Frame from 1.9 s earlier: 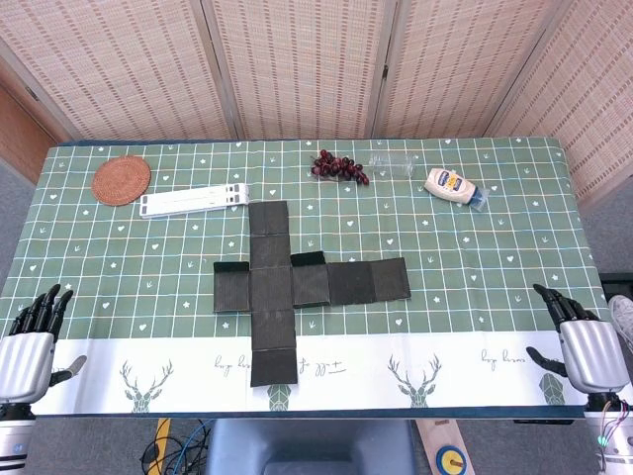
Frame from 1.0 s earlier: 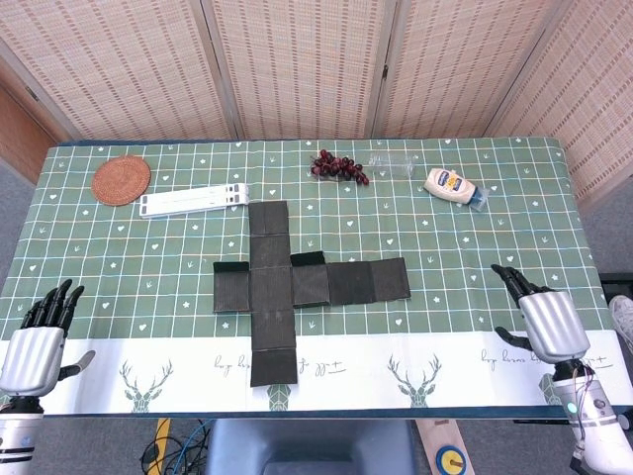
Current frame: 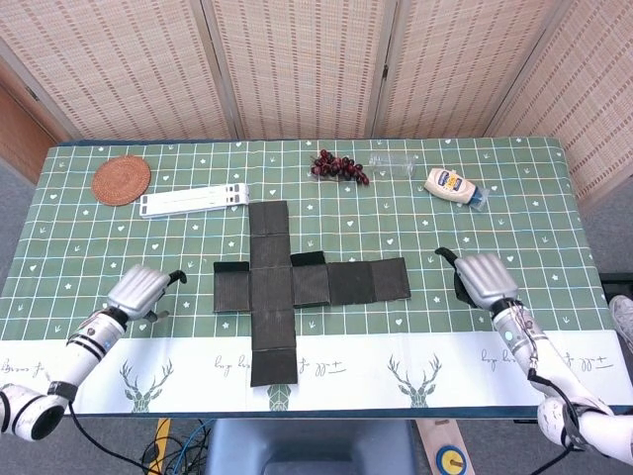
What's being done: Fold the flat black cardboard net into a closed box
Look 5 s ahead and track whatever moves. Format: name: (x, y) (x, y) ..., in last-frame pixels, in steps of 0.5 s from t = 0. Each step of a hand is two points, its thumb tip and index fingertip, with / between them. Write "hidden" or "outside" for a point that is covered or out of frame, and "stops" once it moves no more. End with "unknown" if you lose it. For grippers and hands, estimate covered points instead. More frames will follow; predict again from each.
black cardboard box net: (292, 289) (292, 289) (292, 289) (292, 288) (292, 288) (292, 288) (302, 287) (306, 287) stops
left robot hand: (167, 313)/(184, 281) (180, 303)/(196, 279) (191, 296)/(208, 270) (198, 290)/(224, 247) (204, 289)/(230, 248) (211, 291)/(238, 249) (219, 291)/(246, 247) (224, 290)/(249, 245) (226, 289)/(250, 245) (228, 289)/(253, 246) (237, 291)/(260, 246)
right robot hand: (459, 291)/(436, 251) (453, 295)/(433, 262) (448, 297)/(430, 267) (447, 297)/(428, 266) (454, 293)/(436, 259) (456, 298)/(438, 265) (456, 301)/(438, 269) (443, 303)/(426, 271) (439, 306)/(422, 275) (436, 307)/(419, 276) (417, 305)/(399, 271)

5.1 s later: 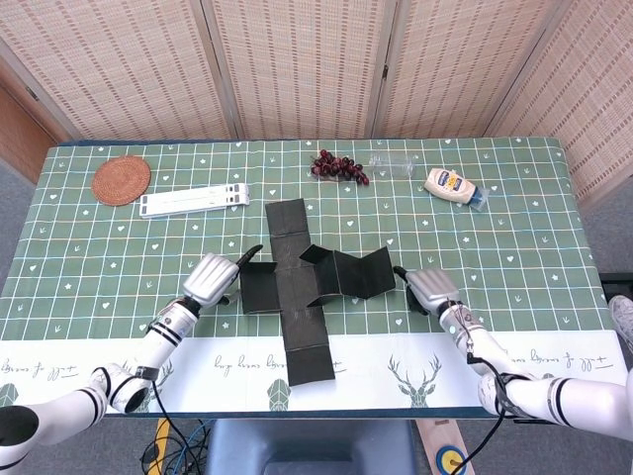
black cardboard box net: (308, 287) (316, 284) (322, 281) (324, 281) (328, 282) stops
left robot hand: (239, 292)/(262, 246) (250, 293)/(272, 245) (252, 290)/(272, 240) (234, 279)/(248, 228) (211, 271)/(220, 218) (198, 269)/(206, 216) (170, 279)/(172, 222) (146, 288)/(142, 229) (154, 289)/(151, 231) stops
right robot hand: (412, 305)/(394, 269) (393, 308)/(376, 273) (387, 308)/(372, 276) (397, 311)/(379, 274) (410, 316)/(387, 273) (421, 316)/(393, 271) (449, 304)/(425, 256) (443, 297)/(418, 245) (399, 309)/(379, 249) (397, 305)/(378, 247) (387, 301)/(366, 246)

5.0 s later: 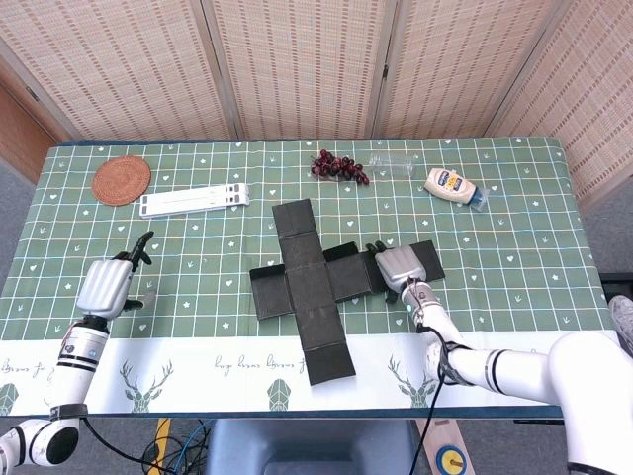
black cardboard box net: (331, 284) (331, 284) (331, 284) (323, 286) (314, 293) (313, 297) (314, 298) (315, 299) (318, 298) (312, 300) (313, 302)
left robot hand: (154, 293)/(152, 233) (151, 290)/(147, 232) (151, 294)/(148, 234) (150, 292)/(146, 233) (178, 294)/(187, 260) (209, 303)/(231, 257) (228, 305)/(256, 260) (233, 305)/(261, 261) (245, 308)/(264, 252) (255, 310)/(266, 248) (261, 321)/(266, 256)
right robot hand: (387, 301)/(367, 246) (384, 297)/(360, 244) (383, 297)/(360, 248) (376, 297)/(354, 248) (363, 304)/(343, 256) (363, 309)/(342, 260) (364, 311)/(342, 261) (364, 312)/(342, 262) (364, 310)/(342, 259) (357, 308)/(332, 259) (339, 304)/(311, 263)

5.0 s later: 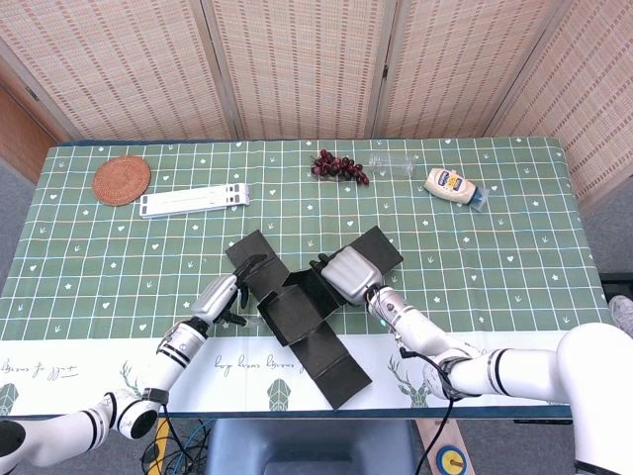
black cardboard box net: (313, 302) (311, 305) (307, 307) (303, 308) (301, 308) (300, 308) (296, 303) (281, 286) (258, 250) (253, 231) (252, 234)
left robot hand: (261, 321)/(266, 256) (268, 333)/(275, 268) (273, 339)/(281, 277) (276, 344)/(285, 284) (277, 348)/(283, 291) (279, 349)/(280, 295) (274, 346)/(273, 292) (253, 332)/(246, 280) (226, 297)/(212, 248) (221, 274)/(205, 227) (225, 272)/(211, 222)
right robot hand: (339, 304)/(311, 263) (332, 309)/(301, 273) (326, 313)/(290, 281) (323, 316)/(284, 286) (321, 317)/(281, 288) (321, 318)/(275, 288) (325, 317)/(273, 285) (339, 308)/(291, 262) (366, 313)/(335, 253) (361, 327)/(349, 273) (336, 336)/(326, 293)

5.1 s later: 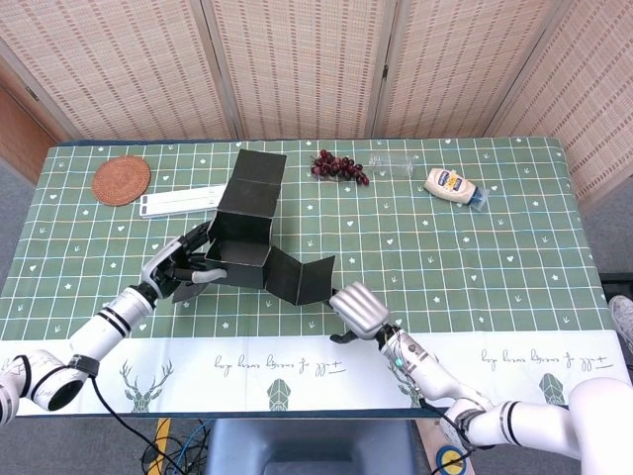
black cardboard box net: (251, 236) (245, 243) (244, 238) (247, 237) (247, 245) (256, 257) (264, 270) (266, 279) (267, 285) stops
left robot hand: (226, 272)/(212, 222) (225, 284)/(214, 233) (218, 276)/(203, 230) (218, 277)/(205, 229) (225, 290)/(216, 238) (232, 302)/(226, 251) (242, 315)/(239, 263) (249, 325)/(246, 272) (255, 334)/(255, 280) (255, 341)/(255, 286) (257, 342)/(259, 287)
right robot hand: (330, 337)/(320, 296) (324, 331)/(301, 291) (332, 340)/(306, 293) (321, 334)/(301, 292) (311, 323)/(291, 281) (311, 315)/(283, 271) (301, 316)/(267, 274) (292, 321)/(253, 286) (286, 329)/(253, 304) (285, 334)/(258, 319) (288, 334)/(266, 324)

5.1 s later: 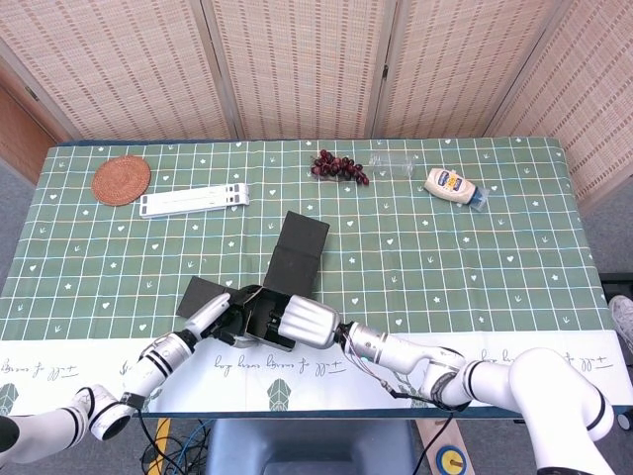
black cardboard box net: (269, 287) (271, 287) (272, 289) (273, 292) (274, 293) (269, 291) (256, 287) (249, 286) stops
left robot hand: (257, 342)/(260, 287) (260, 343)/(263, 288) (260, 345)/(262, 287) (258, 346)/(262, 283) (244, 336)/(249, 271) (229, 327)/(229, 260) (220, 324)/(216, 256) (220, 325)/(216, 256) (220, 327)/(216, 257) (216, 327)/(212, 257) (212, 327)/(207, 256)
right robot hand: (289, 334)/(268, 325) (289, 335)/(271, 329) (291, 334)/(268, 325) (301, 328)/(267, 309) (336, 331)/(299, 305) (344, 322)/(310, 296) (328, 306)/(298, 276) (321, 323)/(303, 272) (306, 334)/(299, 272) (289, 332)/(291, 272) (278, 332)/(287, 273)

